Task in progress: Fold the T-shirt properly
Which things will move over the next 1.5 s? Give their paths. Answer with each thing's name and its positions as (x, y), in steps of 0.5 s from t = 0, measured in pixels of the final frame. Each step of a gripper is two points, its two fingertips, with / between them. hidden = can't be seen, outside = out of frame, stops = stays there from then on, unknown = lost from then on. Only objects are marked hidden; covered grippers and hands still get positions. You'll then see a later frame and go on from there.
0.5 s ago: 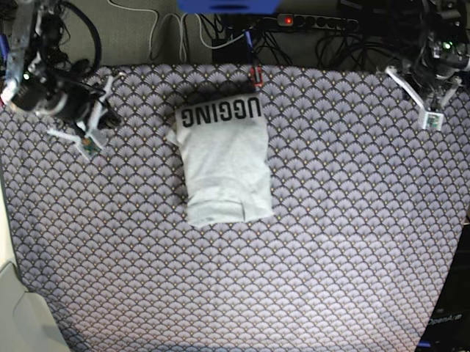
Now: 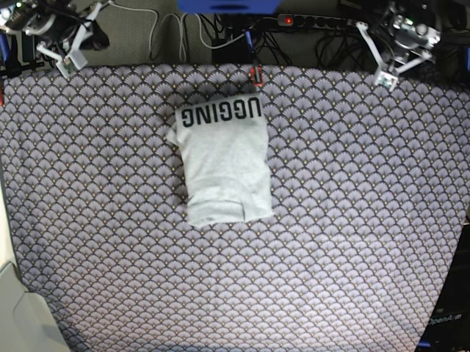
robot's left gripper: (376, 52)/(376, 51) outside outside (323, 11)/(323, 11)
robot's right gripper: (107, 43)/(106, 44) (107, 2)/(106, 2) (134, 10)/(133, 10) (148, 8)/(147, 9)

